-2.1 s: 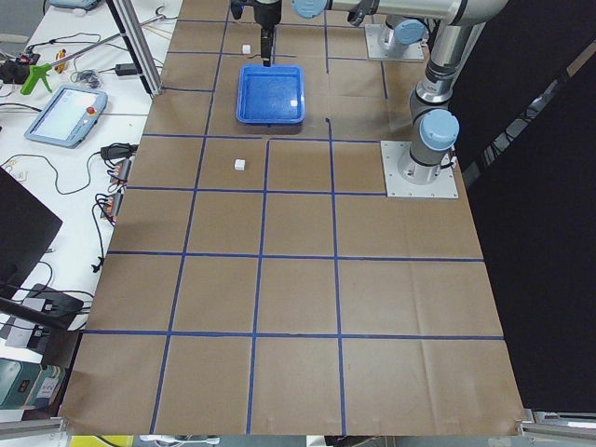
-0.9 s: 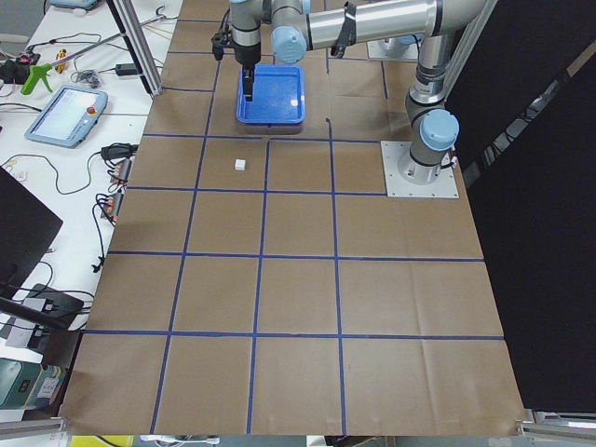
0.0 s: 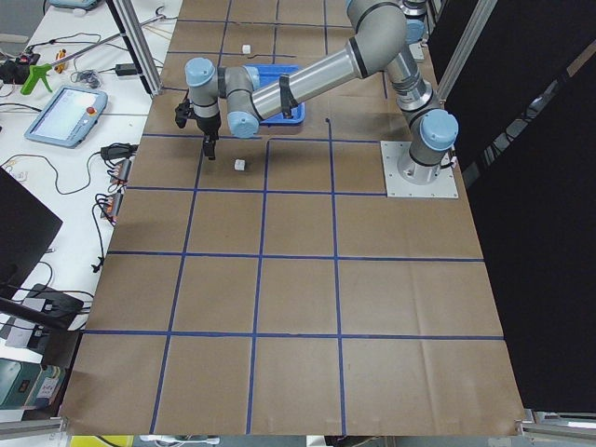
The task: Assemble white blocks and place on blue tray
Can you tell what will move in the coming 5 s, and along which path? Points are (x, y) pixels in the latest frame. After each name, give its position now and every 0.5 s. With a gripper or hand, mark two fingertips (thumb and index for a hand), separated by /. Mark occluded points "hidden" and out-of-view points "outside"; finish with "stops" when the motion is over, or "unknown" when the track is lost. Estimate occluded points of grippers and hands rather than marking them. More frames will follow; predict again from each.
white block: (239, 165) (239, 165) (239, 165) (239, 165) (239, 163) (245, 131) (256, 102) (267, 91) (268, 91) (269, 92) (270, 95)
human hand: outside outside outside (14, 30)/(21, 34) (10, 21)/(16, 28) (22, 20)/(26, 27) (30, 28)/(34, 28) (28, 36)/(34, 30) outside outside outside
robot's left gripper: (213, 159)/(216, 140) (226, 174)/(231, 156) (232, 176)/(237, 158) (235, 172)/(239, 161) (236, 168)/(238, 161) (236, 138)/(238, 131) (254, 104)/(255, 98) (264, 97)/(265, 91) (264, 94)/(268, 89) (263, 93)/(271, 90) (265, 95)/(273, 94)
robot's right gripper: outside outside outside outside outside outside outside (263, 2)/(242, 1) (256, 24)/(236, 24) (259, 37)/(240, 39) (259, 44)/(241, 46)

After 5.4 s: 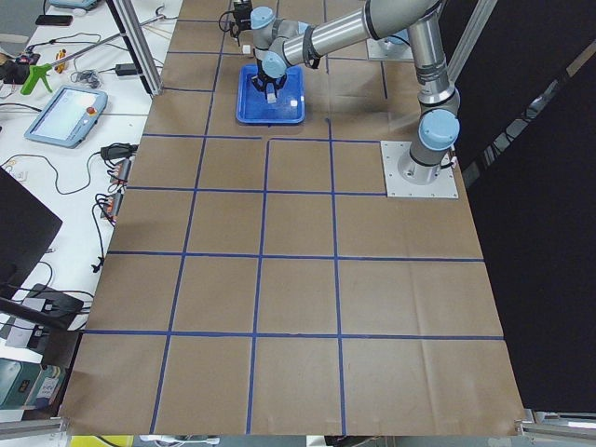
white block: (246, 49) (246, 49) (246, 49) (246, 48) (244, 43) (243, 40) hidden hidden hidden hidden (272, 84)
robot's left gripper: (268, 99)/(276, 98) (270, 98)/(278, 97) (270, 94)/(278, 94) (269, 96)/(281, 95) (267, 96)/(283, 95) (261, 91)/(282, 89) (254, 83)/(276, 78) (252, 76)/(273, 68) (257, 75)/(274, 63) (271, 76)/(279, 59) (273, 76)/(279, 59)
robot's right gripper: (260, 46)/(241, 48) (260, 48)/(241, 50) (259, 49)/(241, 51) (254, 51)/(245, 52) (251, 48)/(244, 49) (247, 38)/(240, 38) (250, 31)/(242, 31) (257, 42)/(249, 42) (264, 60)/(256, 59) (272, 75)/(264, 74) (276, 86)/(268, 86)

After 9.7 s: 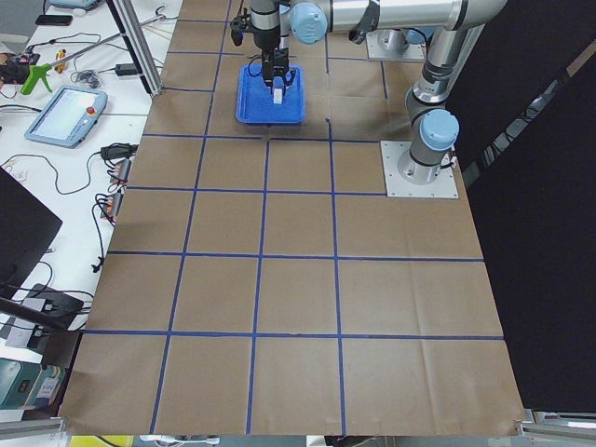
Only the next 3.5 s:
robot's left gripper: (270, 86)/(271, 67) (268, 84)/(269, 64) (269, 86)/(270, 66) (280, 95)/(280, 76) (280, 98)/(280, 81) (276, 95)/(275, 77) (270, 94)/(270, 76) (266, 95)/(265, 77)
robot's right gripper: (285, 96)/(273, 96) (286, 95)/(271, 94) (288, 89)/(268, 87) (292, 64)/(272, 62) (288, 35)/(271, 28) (279, 1)/outside outside outside

